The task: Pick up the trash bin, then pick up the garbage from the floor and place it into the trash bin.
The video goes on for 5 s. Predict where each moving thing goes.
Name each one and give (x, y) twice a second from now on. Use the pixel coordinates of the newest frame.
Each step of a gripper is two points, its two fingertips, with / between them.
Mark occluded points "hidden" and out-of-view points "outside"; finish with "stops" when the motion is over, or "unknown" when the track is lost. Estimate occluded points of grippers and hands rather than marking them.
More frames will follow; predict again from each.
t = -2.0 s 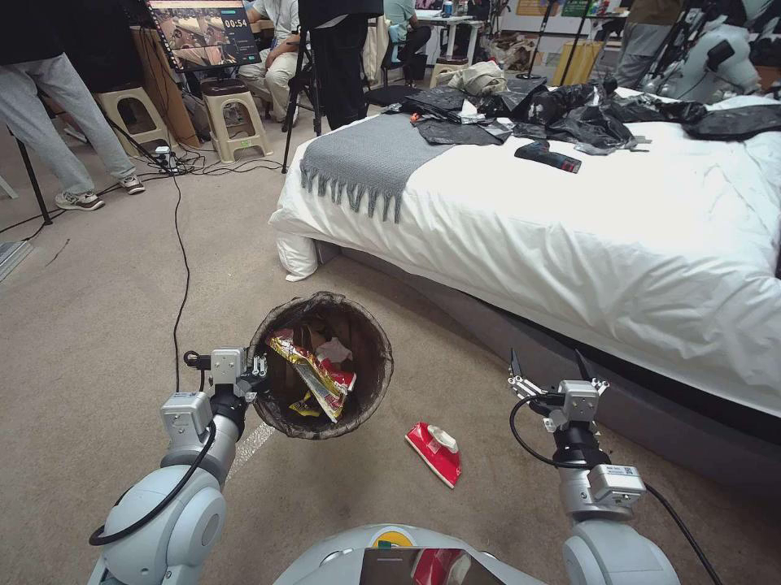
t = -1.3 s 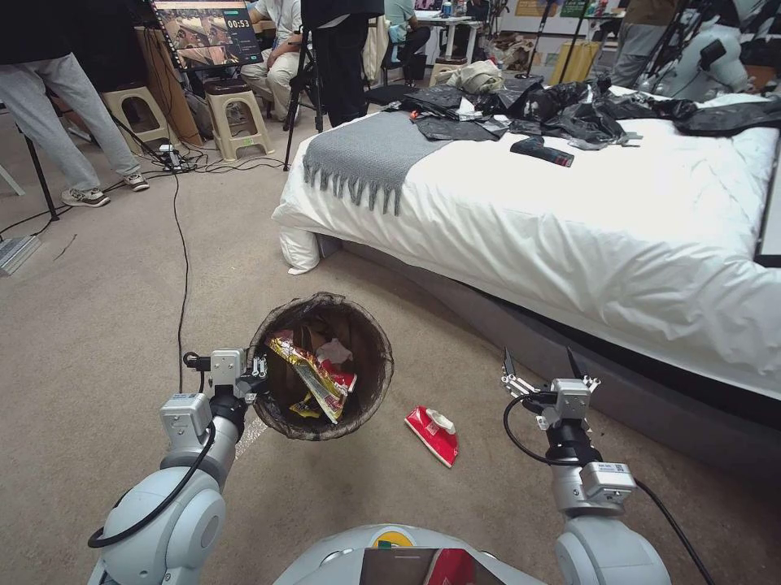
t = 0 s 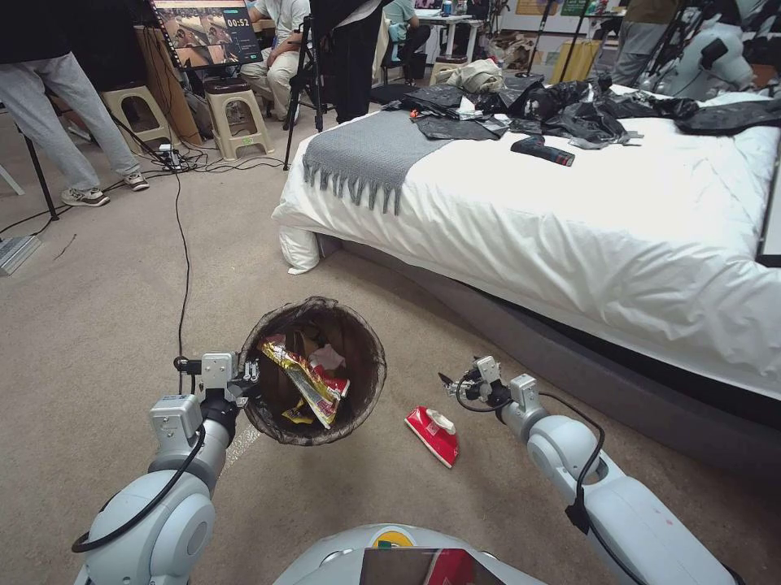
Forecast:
robot's right gripper: (473, 358)/(439, 374) (454, 365)/(423, 381) (445, 375)/(416, 393) (438, 384)/(410, 402) (435, 393)/(407, 411) (427, 399)/(399, 418) (426, 405)/(398, 424) (439, 406)/(411, 424) (437, 413)/(412, 429) (427, 417)/(418, 424) (429, 414)/(428, 414)

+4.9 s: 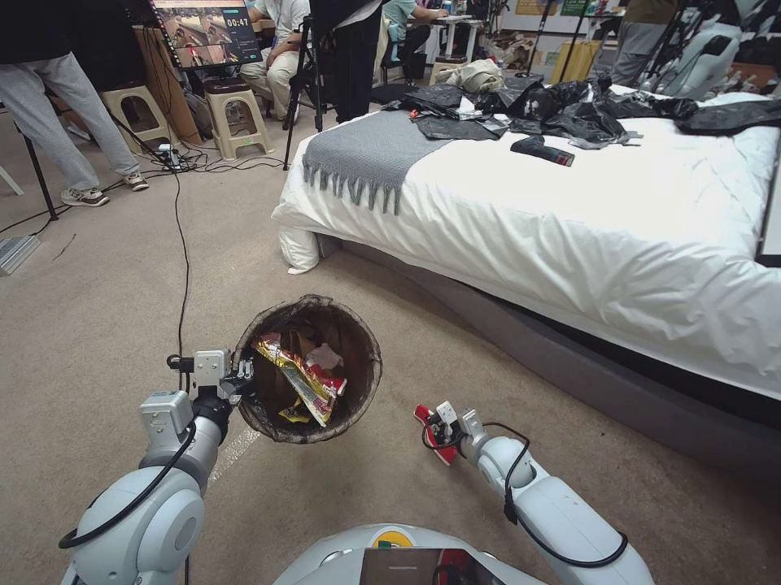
red and white tissue pack: (437, 434) (442, 386) (423, 319) (381, 332) (339, 345) (305, 358) (307, 373) (308, 388) stops
robot's right gripper: (428, 418)/(426, 419) (437, 371)/(435, 372) (421, 302)/(419, 303) (369, 265)/(367, 266) (306, 306)/(304, 309) (300, 337)/(292, 345) (312, 324)/(282, 356) (331, 301)/(288, 343) (430, 250)/(386, 270) (530, 264)/(477, 276) (595, 306)/(528, 308)

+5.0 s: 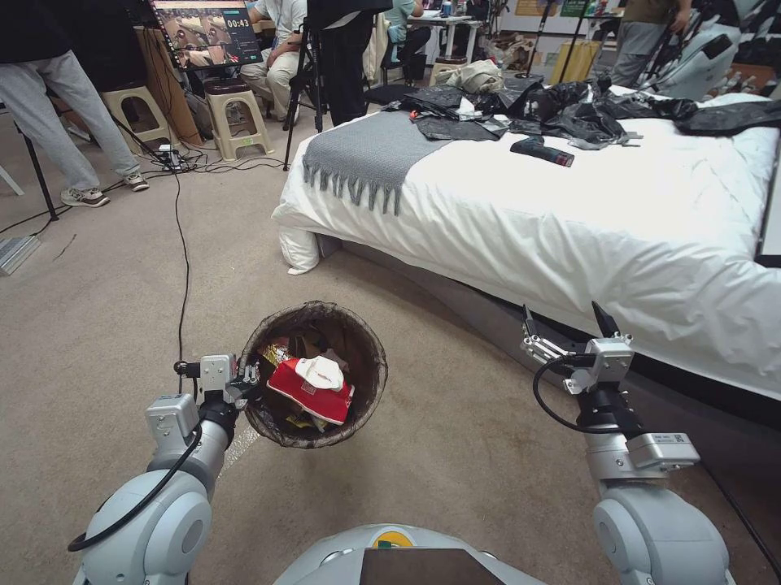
trash bin with black liner: (314, 375) (314, 372) (315, 373) (313, 373) (311, 374) (311, 374) (311, 375) (311, 375) (310, 372) (298, 364) (260, 353)
red and white tissue pack: (312, 388) (312, 384) (314, 385) (312, 386) (310, 386) (310, 387) (311, 387) (311, 387) (310, 384) (300, 375) (266, 364)
robot's left gripper: (256, 348)/(260, 348) (257, 345)/(260, 345) (258, 345)/(261, 345) (256, 346)/(259, 345) (254, 348)/(257, 347) (253, 351)/(256, 350) (253, 352)/(256, 351) (254, 351)/(257, 351) (253, 346)/(256, 346) (234, 343)/(237, 343) (197, 343)/(201, 342)

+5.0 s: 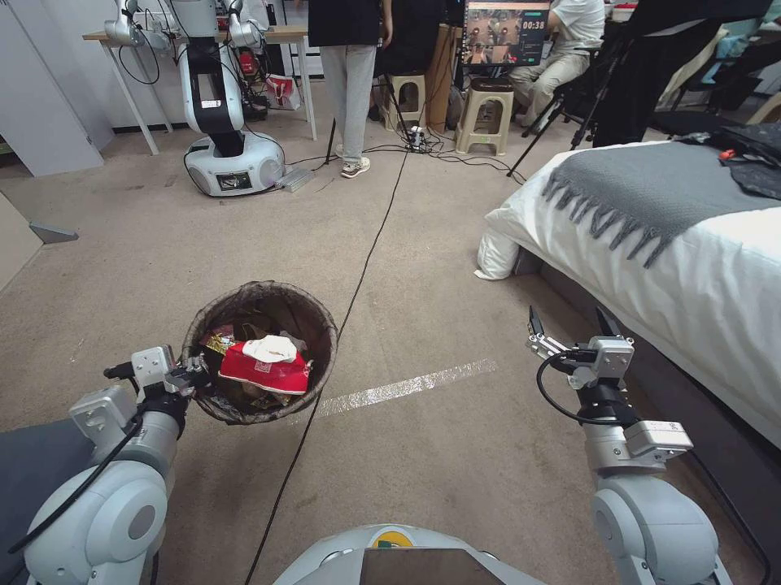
trash bin with black liner: (260, 353) (253, 362) (250, 394) (255, 408) (261, 418) (261, 421) (261, 423) (260, 424) (255, 424) (249, 427) (249, 427)
red and white tissue pack: (266, 364) (259, 371) (253, 400) (259, 412) (265, 419) (265, 420) (266, 421) (266, 422) (262, 416) (259, 403) (260, 404)
robot's left gripper: (197, 343)/(201, 342) (192, 356)/(195, 355) (189, 385)/(192, 383) (198, 400)/(201, 399) (205, 409)/(208, 408) (211, 413)/(213, 412) (207, 418)/(210, 416) (207, 420)/(209, 419) (195, 420)/(216, 410) (166, 405)/(221, 383) (155, 381)/(217, 360)

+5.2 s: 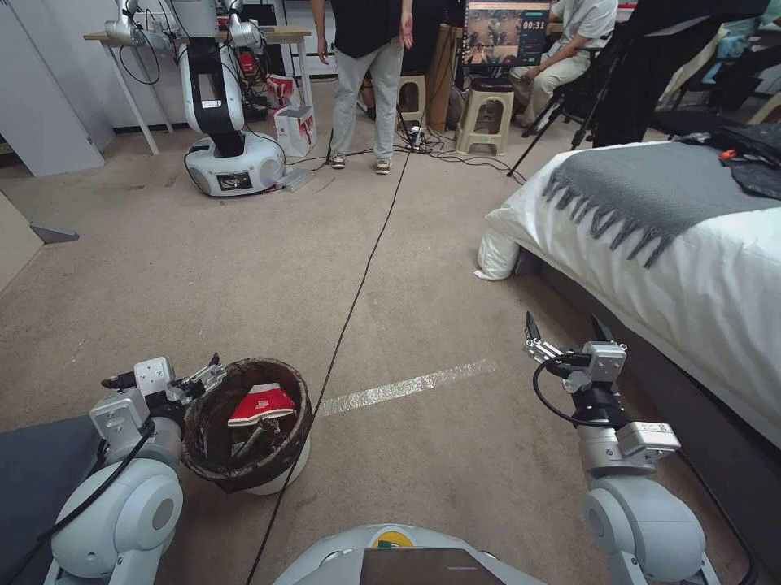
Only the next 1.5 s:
robot's left gripper: (153, 368)/(216, 349) (156, 325)/(223, 318) (153, 345)/(223, 337) (152, 345)/(223, 337)
robot's right gripper: (592, 317)/(531, 314) (587, 320)/(525, 317) (576, 323)/(512, 321) (577, 323)/(513, 321)

